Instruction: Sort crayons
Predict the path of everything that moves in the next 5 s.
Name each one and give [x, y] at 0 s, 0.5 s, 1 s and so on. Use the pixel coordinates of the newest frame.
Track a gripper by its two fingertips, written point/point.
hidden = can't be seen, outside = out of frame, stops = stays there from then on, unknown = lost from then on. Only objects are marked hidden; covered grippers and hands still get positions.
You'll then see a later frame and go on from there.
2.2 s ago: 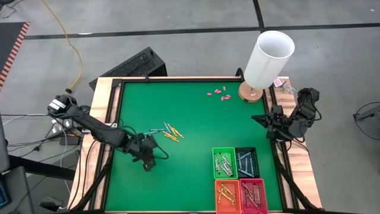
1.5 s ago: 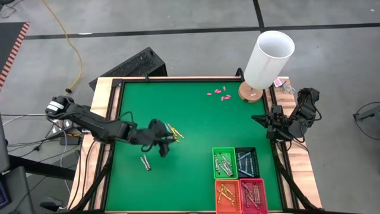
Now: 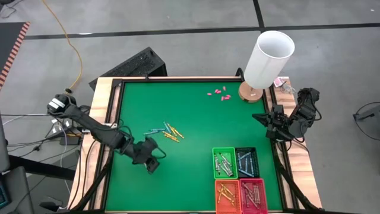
white crayon: hidden hidden [147, 162] hidden hidden hidden hidden hidden hidden hidden [198, 144]
white crayon: [144, 163] [144, 163] [144, 163] hidden hidden hidden hidden hidden [138, 169] stops
robot's left gripper: [158, 160]/[160, 164] [155, 162]/[159, 164] [151, 159]/[155, 160] [148, 163]/[153, 164] [146, 161]/[151, 161] [146, 159]/[151, 159] [146, 161]/[151, 161] [147, 161]/[151, 161] [153, 158]/[153, 158] [168, 150]/[168, 150] [194, 137]/[194, 137]

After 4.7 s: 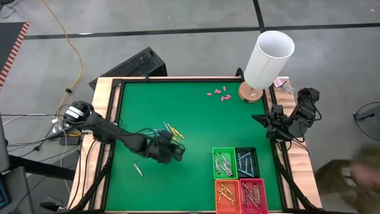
white crayon: hidden [198, 144] [213, 151] [212, 153] [212, 153] [213, 153] [213, 152] [214, 151] [212, 148] [213, 144] [218, 141]
robot's left gripper: [179, 146]/[179, 146] [200, 136]/[200, 136] [208, 137]/[208, 137] [205, 144]/[206, 147] [207, 145]/[210, 152] [211, 148]/[214, 155] [209, 151]/[212, 157] [207, 152]/[209, 155] [208, 152]/[208, 152] [207, 146]/[207, 146] [212, 144]/[212, 144]

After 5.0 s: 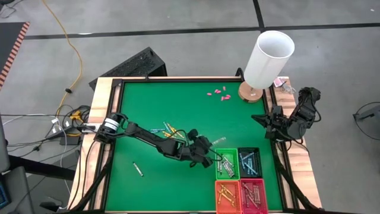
white crayon: [218, 141] [221, 156] [222, 165] stops
robot's left gripper: [212, 144]/[212, 144] [220, 161]/[220, 161] [220, 156]/[220, 160] [187, 151]/[190, 156] [148, 162]/[153, 164] [150, 171]/[155, 174] [131, 168]/[136, 168] [133, 171]/[139, 170] [137, 168]/[142, 166] [142, 165]/[147, 167] [145, 164]/[146, 169]

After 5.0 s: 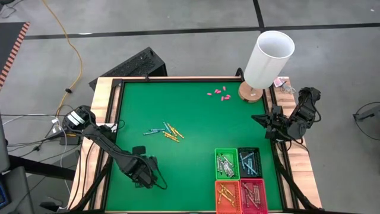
white crayon: hidden hidden hidden hidden hidden hidden hidden [201, 148] [216, 154] [224, 159] [226, 160]
robot's left gripper: [145, 164]/[146, 169] [141, 167]/[140, 172] [141, 169]/[138, 174] [140, 170]/[138, 174] [139, 173]/[139, 174] [148, 169]/[148, 169] [184, 158]/[184, 158] [207, 144]/[207, 144] [223, 151]/[223, 151] [234, 160]/[234, 160] [232, 158]/[232, 160]

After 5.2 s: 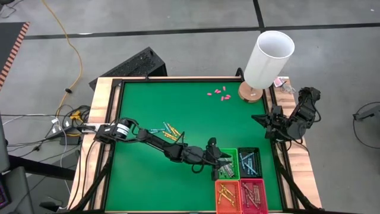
blue crayon: [151, 133] [151, 133] hidden hidden [151, 133] [151, 133] [151, 131] [176, 130] [212, 140] [230, 148] [247, 155]
teal crayon: [157, 130] [157, 130] hidden hidden [157, 130] [157, 130] [149, 113] [143, 103] [140, 96] [138, 93] [136, 90]
robot's left gripper: [232, 157]/[232, 161] [220, 143]/[222, 149] [180, 125]/[182, 129] [153, 129]/[156, 132] [147, 132]/[150, 135] [147, 135]/[149, 137] [149, 136]/[149, 136] [174, 134]/[174, 135] [207, 142]/[207, 142] [239, 157]/[239, 157] [246, 159]/[246, 159]

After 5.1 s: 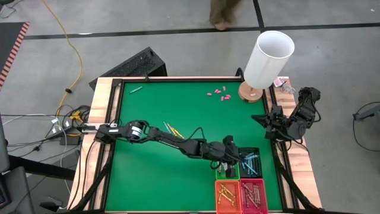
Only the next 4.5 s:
robot's left gripper: [246, 158]/[246, 159] [248, 156]/[248, 157] [248, 159]/[249, 160] [247, 157]/[248, 159] [243, 156]/[244, 161] [225, 127]/[226, 132] [169, 96]/[172, 99] [146, 93]/[150, 95] [137, 89]/[140, 90] [135, 85]/[139, 86]

